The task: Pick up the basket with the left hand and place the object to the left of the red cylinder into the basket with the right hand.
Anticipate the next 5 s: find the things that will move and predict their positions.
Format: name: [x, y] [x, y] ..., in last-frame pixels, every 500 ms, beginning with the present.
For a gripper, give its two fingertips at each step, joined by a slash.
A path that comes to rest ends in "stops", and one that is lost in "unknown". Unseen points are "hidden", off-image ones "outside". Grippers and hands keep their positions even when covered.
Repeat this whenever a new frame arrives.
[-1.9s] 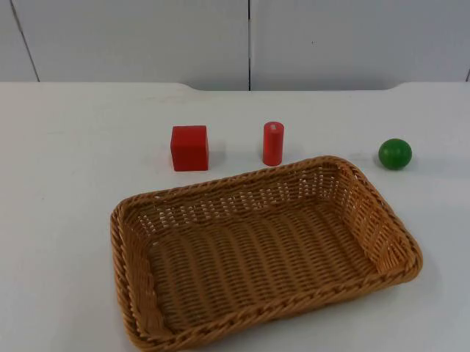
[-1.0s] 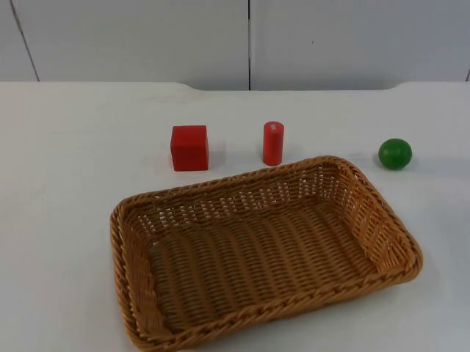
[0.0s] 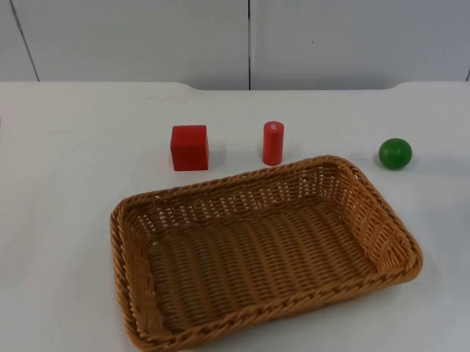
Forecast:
brown wicker basket: [261, 249] [261, 249] [262, 249] [254, 250] [214, 254] [183, 258] [156, 262] [134, 265] [131, 263] [128, 260] [128, 260]
left gripper: outside outside outside [144, 284]/[121, 286] [94, 267]/[79, 269] [59, 265]/[46, 267] [33, 272]/[21, 274] [13, 277]/[0, 280] [12, 275]/[0, 278] [10, 271]/[0, 274] [10, 271]/[0, 274]
right gripper: outside outside outside outside outside outside outside [420, 73]/[469, 48] [203, 108]/[274, 83] [153, 147]/[217, 124] [164, 152]/[201, 133]

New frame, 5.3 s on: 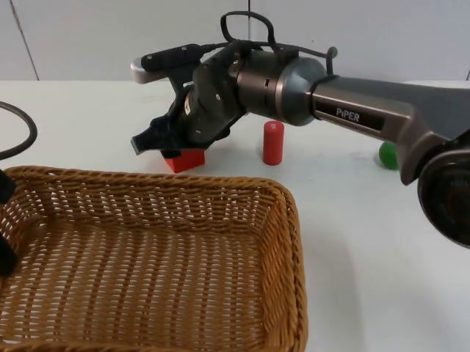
brown wicker basket: [128, 260] [128, 259] [127, 259] [130, 258] [133, 257] [133, 258] [133, 258] [140, 259] [177, 258] [206, 260] [220, 261]
red cube: [183, 149] [189, 142] hidden hidden [308, 102] [282, 162] [256, 221] [241, 268] [269, 264] [293, 264] [305, 265]
left gripper: [10, 271]/[0, 274] [10, 270]/[0, 273] [10, 270]/[0, 273] [12, 270]/[1, 273] [14, 270]/[1, 273] [14, 270]/[1, 273] [14, 270]/[1, 273] [23, 269]/[10, 272] [68, 265]/[55, 268] [116, 256]/[75, 263] [145, 247]/[73, 260]
right gripper: [170, 155]/[192, 138] [175, 147]/[200, 131] outside outside [283, 100]/[341, 84] [241, 105]/[308, 93] [200, 111]/[275, 101] [167, 115]/[248, 109] outside outside outside

